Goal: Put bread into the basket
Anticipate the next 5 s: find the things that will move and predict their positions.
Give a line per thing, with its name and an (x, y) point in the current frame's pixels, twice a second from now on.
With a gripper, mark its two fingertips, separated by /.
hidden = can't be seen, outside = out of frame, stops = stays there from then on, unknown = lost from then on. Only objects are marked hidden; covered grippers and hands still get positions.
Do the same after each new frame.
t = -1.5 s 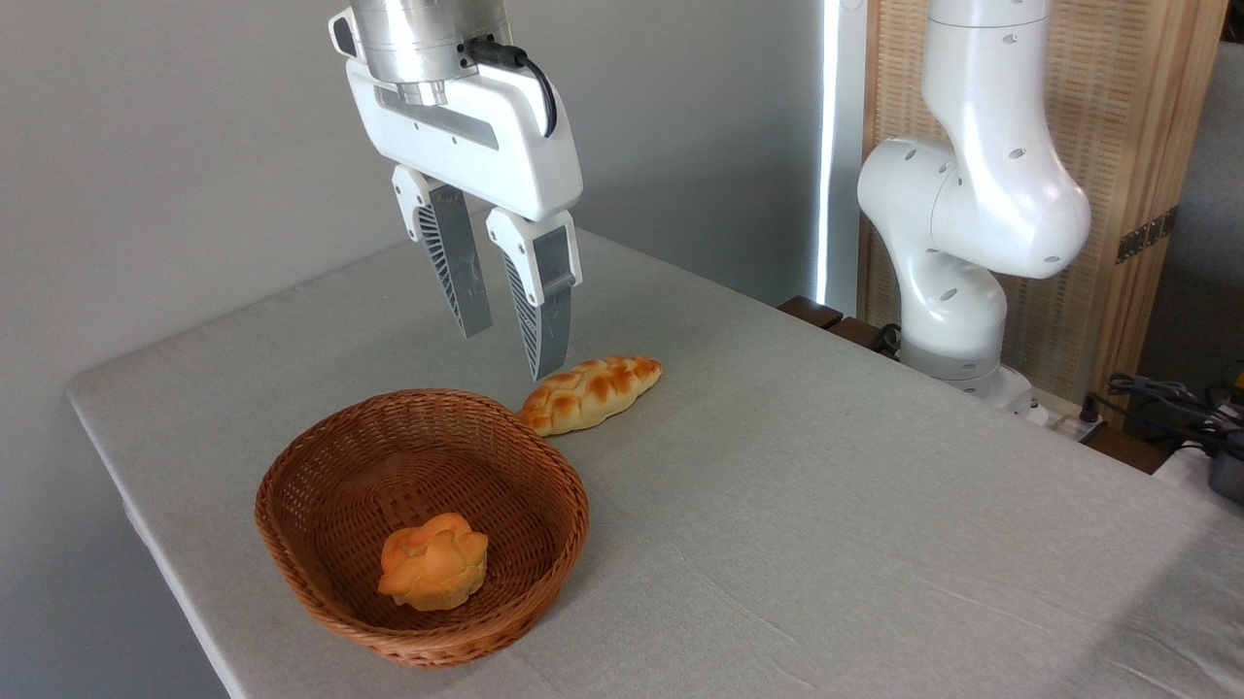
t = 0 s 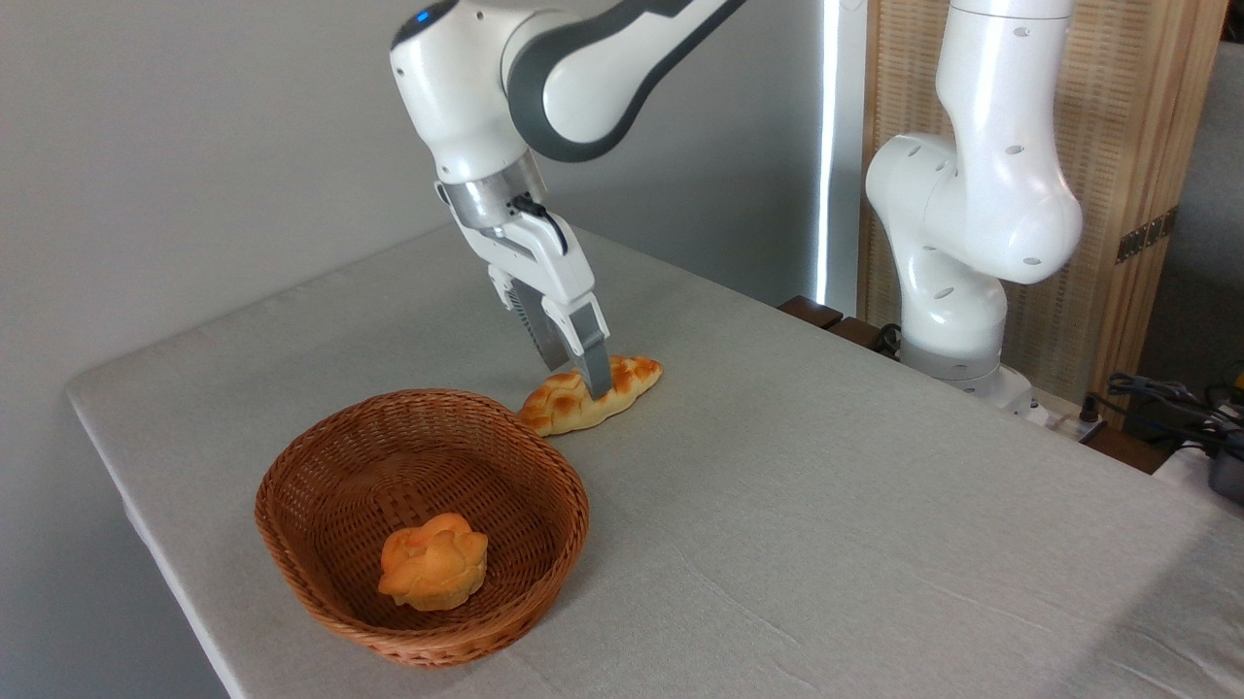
long braided bread: (589, 394) (589, 394) (591, 392) (533, 373) (474, 353) (428, 386) (385, 431) (400, 480) (414, 497) stops
robot gripper: (554, 371)/(599, 398) (570, 382)/(608, 408) (575, 386)/(606, 406) (526, 362)/(553, 383) (476, 337)/(499, 360) (435, 367)/(453, 394) (395, 412)/(410, 443) (375, 398)/(400, 439) (428, 322)/(494, 367) (451, 316)/(518, 360) (474, 309)/(542, 353)

